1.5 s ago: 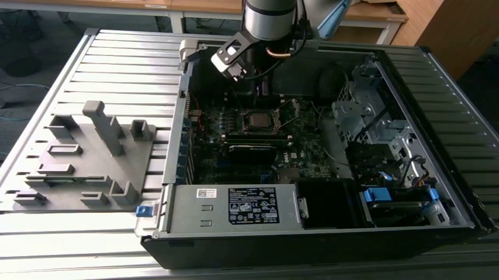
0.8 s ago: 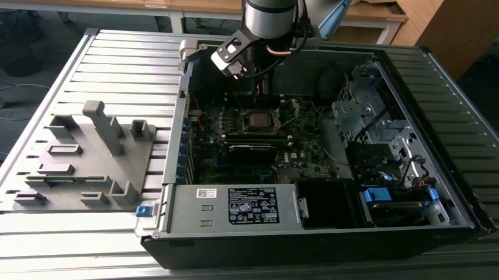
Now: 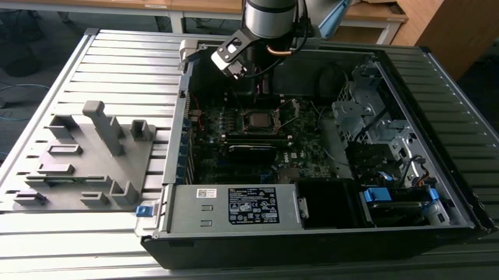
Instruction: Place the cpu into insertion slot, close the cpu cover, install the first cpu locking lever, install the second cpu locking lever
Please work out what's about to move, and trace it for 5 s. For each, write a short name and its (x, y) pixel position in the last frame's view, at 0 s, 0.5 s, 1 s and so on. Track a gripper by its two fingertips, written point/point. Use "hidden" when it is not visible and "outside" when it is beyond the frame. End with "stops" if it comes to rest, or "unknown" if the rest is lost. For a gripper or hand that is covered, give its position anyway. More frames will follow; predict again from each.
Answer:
gripper: (263, 104)/(263, 104) (263, 104)/(263, 104) (264, 104)/(264, 104) (264, 104)/(264, 104) (264, 104)/(264, 104) (264, 104)/(264, 104) (268, 104)/(268, 103) (272, 104)/(272, 103) stops

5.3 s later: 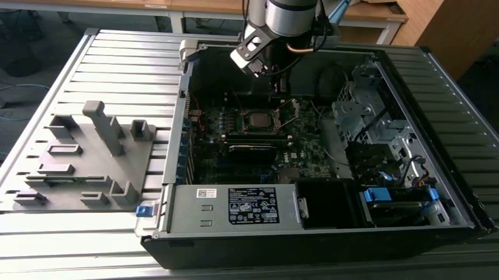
gripper: (276, 102)/(276, 102) (277, 102)/(277, 102) (278, 102)/(278, 102) (279, 102)/(279, 102) (279, 102)/(279, 102) (280, 102)/(280, 102) (280, 102)/(280, 102) (280, 102)/(280, 102) (283, 102)/(283, 102) (286, 102)/(286, 102) (289, 102)/(289, 102)

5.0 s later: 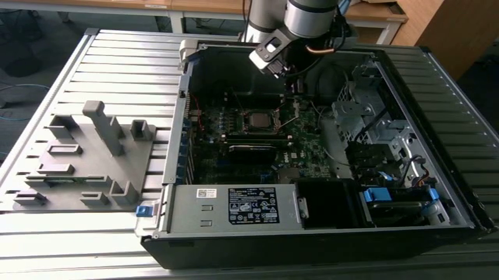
gripper: (289, 102)/(289, 102) (293, 102)/(293, 102) (298, 102)/(298, 102) (303, 102)/(303, 101) (305, 102)/(305, 101) (307, 102)/(307, 101) (308, 102)/(308, 101) (307, 103)/(307, 103) (307, 105)/(307, 104) stops

